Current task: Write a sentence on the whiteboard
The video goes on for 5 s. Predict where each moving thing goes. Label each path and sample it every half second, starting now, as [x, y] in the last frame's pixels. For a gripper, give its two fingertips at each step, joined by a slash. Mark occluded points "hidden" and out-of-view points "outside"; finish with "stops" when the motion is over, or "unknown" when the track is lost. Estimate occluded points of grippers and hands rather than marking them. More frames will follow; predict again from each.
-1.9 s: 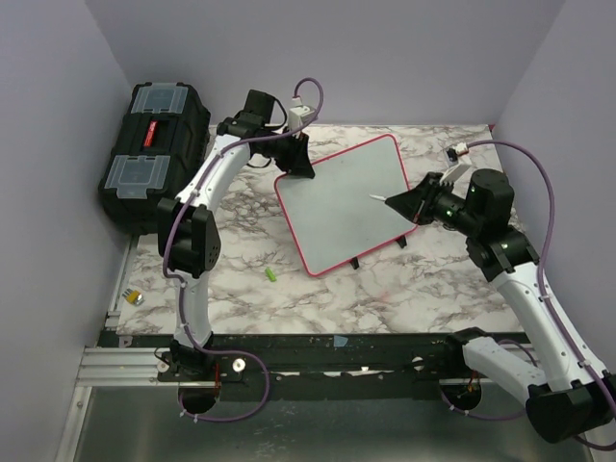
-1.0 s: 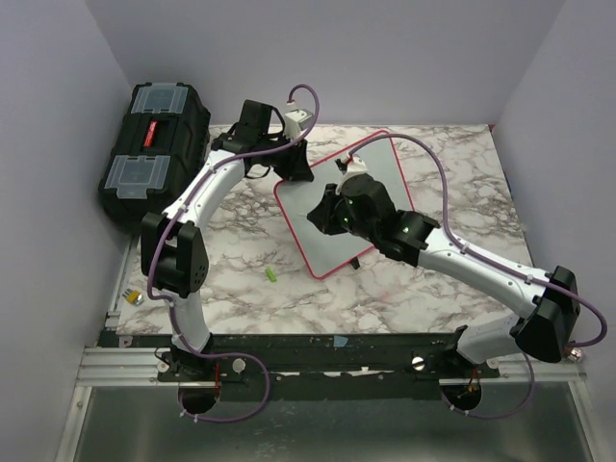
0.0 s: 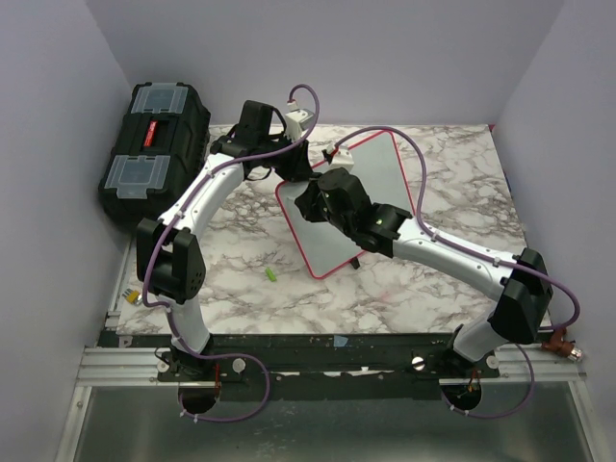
white marker pen: [301, 203] [302, 212] [307, 206] [307, 200] [305, 200] [308, 206] [313, 216] [312, 227] [307, 228] [310, 210] [324, 215]
robot's right gripper: [297, 200]/[300, 200] [300, 208]/[302, 207] [306, 204]/[309, 204] [305, 194]/[307, 194] [305, 194]/[307, 194] [308, 200]/[310, 200] [311, 212]/[314, 212] [311, 223]/[313, 223] [304, 225]/[307, 224] [307, 206]/[309, 206] [332, 212]/[334, 212]

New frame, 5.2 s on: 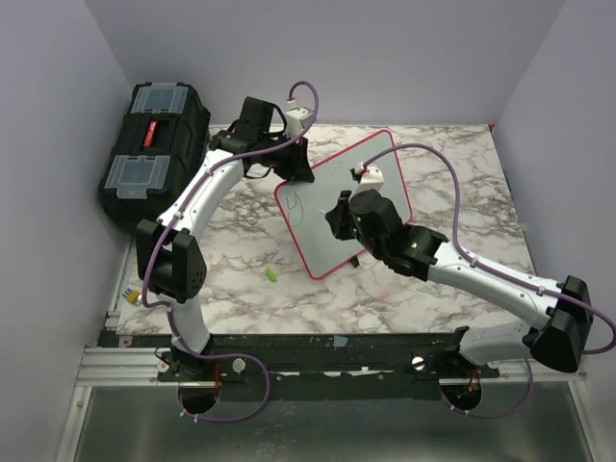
white marker pen: [331, 218] [321, 209] [314, 204] [311, 202] [312, 205] [316, 210] [319, 209] [319, 206] [317, 202] stops
robot's right gripper: [328, 214]/[331, 213] [315, 209]/[317, 208] [310, 196]/[312, 196] [309, 196]/[312, 196] [310, 198]/[312, 198] [314, 207]/[317, 206] [319, 205]/[321, 204] [318, 201]/[321, 200] [314, 195]/[317, 195] [311, 195]/[313, 195] [308, 195]/[311, 194]

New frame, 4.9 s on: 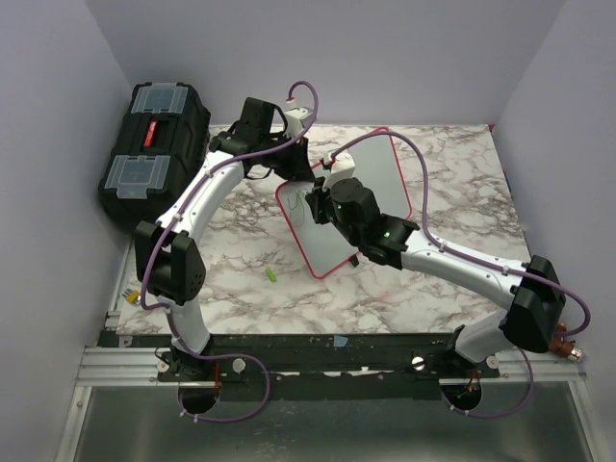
white marker pen: [311, 200] [316, 202] [325, 203] [332, 203] [329, 201] [326, 199] [325, 201] [328, 209] [330, 209] [330, 200] [328, 195]
robot's right gripper: [308, 195]/[310, 194] [316, 196]/[318, 195] [330, 196]/[333, 196] [331, 197]/[333, 196] [324, 190]/[327, 190] [322, 193]/[325, 193] [323, 196]/[325, 196] [327, 204]/[329, 204] [330, 204]/[333, 203] [329, 194]/[332, 194] [327, 188]/[329, 188]

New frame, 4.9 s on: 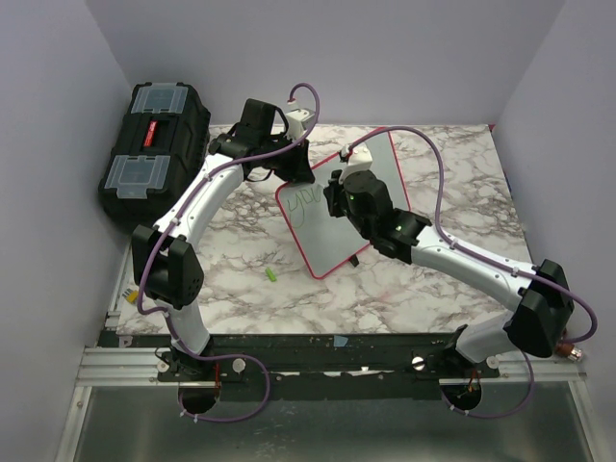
white marker pen: [328, 194] [329, 197] [331, 203] [333, 207] [337, 208] [341, 200] [347, 187] [342, 182] [338, 182] [337, 185] [337, 189]
robot's right gripper: [327, 188]/[329, 188] [328, 191]/[330, 190] [330, 198]/[332, 197] [331, 202]/[334, 202] [337, 204]/[339, 203] [340, 194]/[343, 194] [347, 181]/[349, 181] [340, 178]/[343, 177] [336, 176]/[339, 176] [337, 181]/[339, 181] [332, 186]/[334, 185]

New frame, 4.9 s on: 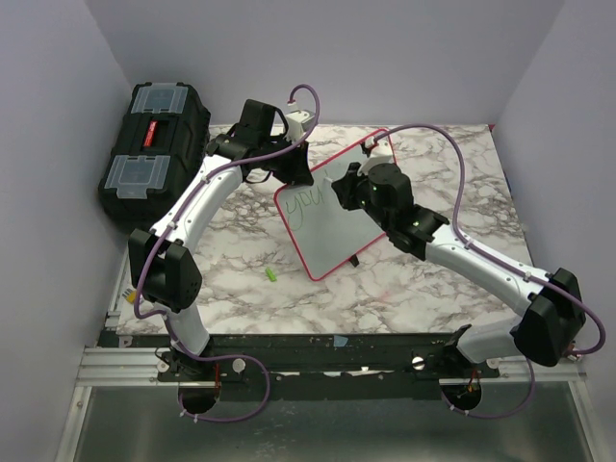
white marker pen: [336, 188] [343, 193] [344, 193] [343, 192] [343, 191] [345, 197] [346, 200] [345, 199] [344, 197] [342, 193] [341, 188]
robot's right gripper: [333, 184]/[336, 183] [342, 188]/[344, 188] [345, 189]/[347, 189] [343, 185]/[345, 185] [341, 185]/[344, 185] [344, 191]/[346, 191] [345, 196]/[347, 195] [344, 195]/[347, 195] [343, 193]/[345, 193] [340, 188]/[342, 188] [339, 183]/[341, 183]

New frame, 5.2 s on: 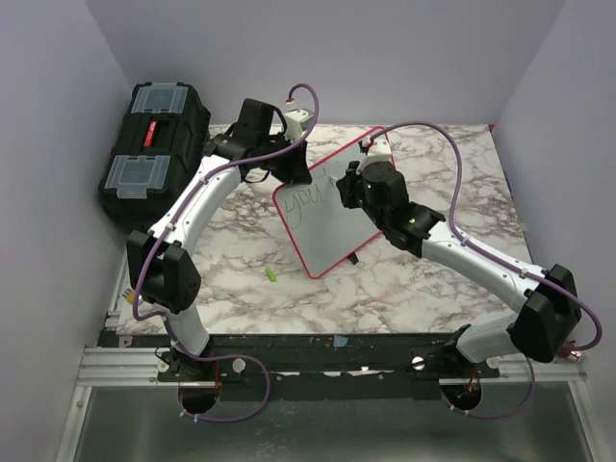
white marker pen: [341, 187] [345, 182] [356, 181] [353, 185] [351, 186] [352, 184] [352, 182] [350, 180] [347, 183] [346, 188] [349, 191]
robot's right gripper: [339, 181]/[342, 181] [345, 175]/[347, 175] [355, 176]/[358, 176] [352, 181]/[355, 181] [349, 182]/[352, 182] [352, 180]/[354, 180] [351, 176]/[353, 176] [347, 175]/[349, 175] [344, 178]/[346, 177] [344, 185]/[346, 184] [347, 187]/[349, 186]

